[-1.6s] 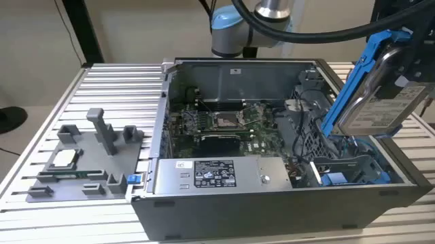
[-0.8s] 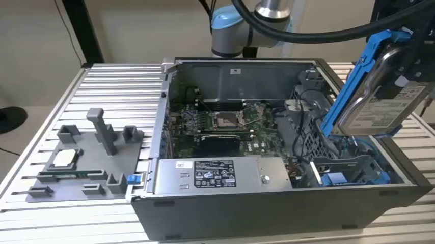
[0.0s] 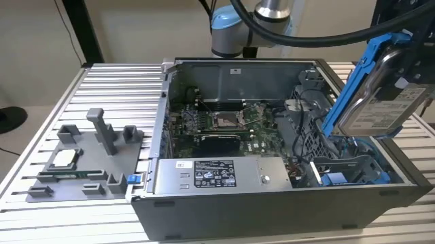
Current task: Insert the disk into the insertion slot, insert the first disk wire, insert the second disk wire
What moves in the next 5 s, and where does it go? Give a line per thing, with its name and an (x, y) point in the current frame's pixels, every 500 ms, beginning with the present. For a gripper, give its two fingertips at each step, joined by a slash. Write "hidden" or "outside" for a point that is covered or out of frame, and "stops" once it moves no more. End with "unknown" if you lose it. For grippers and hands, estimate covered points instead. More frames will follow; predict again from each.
hard disk in blue caddy: (379, 91) (381, 98) (384, 104) (383, 111) (380, 116) (375, 121) (371, 126) (367, 130) (363, 135) (359, 141) (357, 148)
gripper: (377, 92)/(377, 92) (378, 97)/(378, 97) (381, 105)/(381, 105) (379, 113)/(379, 113) (376, 118)/(376, 118) (372, 123)/(372, 123) (369, 127)/(369, 127) (366, 131)/(366, 131) (362, 135)/(362, 135) (359, 139)/(359, 139) (357, 143)/(357, 143)

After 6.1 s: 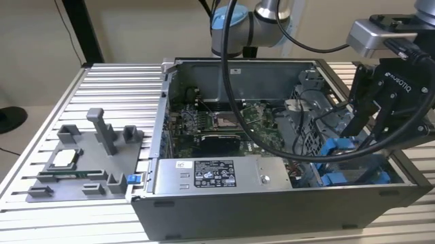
hard disk in blue caddy: (351, 163) (342, 175) stops
gripper: (347, 118)/(378, 160) (347, 117)/(378, 159) (353, 107)/(386, 149) (357, 98)/(393, 140) (353, 95)/(387, 135) (351, 96)/(385, 135) (349, 95)/(384, 133) (347, 91)/(380, 129) (343, 87)/(374, 124) (338, 86)/(368, 121) (335, 84)/(364, 118)

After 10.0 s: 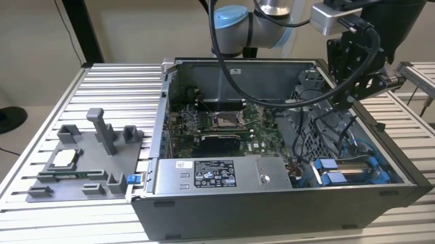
gripper: (328, 84)/(359, 115) (329, 84)/(360, 115) (328, 85)/(359, 116) (328, 85)/(359, 116) (340, 105)/(340, 105) (340, 105)/(340, 105) (341, 108)/(341, 108) (343, 111)/(343, 111) (345, 114)/(345, 114) (345, 117)/(345, 117) (341, 119)/(341, 119)

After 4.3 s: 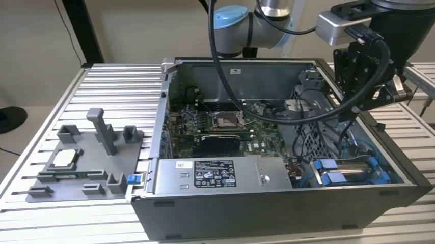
black disk wire with connector: (325, 120) (326, 121) (326, 122) (328, 123) (329, 125) (331, 126) (332, 127) (333, 127) stops
gripper: (346, 115)/(346, 115) (342, 118)/(342, 118) (342, 120)/(342, 120) (346, 124)/(346, 124) (350, 127)/(350, 127) (353, 130)/(353, 130) (356, 134)/(356, 134) (357, 136)/(357, 136) (358, 139)/(358, 139) (359, 141)/(359, 141) (359, 144)/(359, 144)

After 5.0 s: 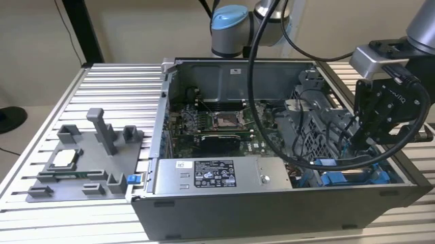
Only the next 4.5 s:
gripper: (359, 144)/(359, 144) (359, 147)/(359, 147) (361, 149)/(361, 149) (361, 150)/(361, 150) (361, 151)/(361, 151) (361, 152)/(361, 152) stops

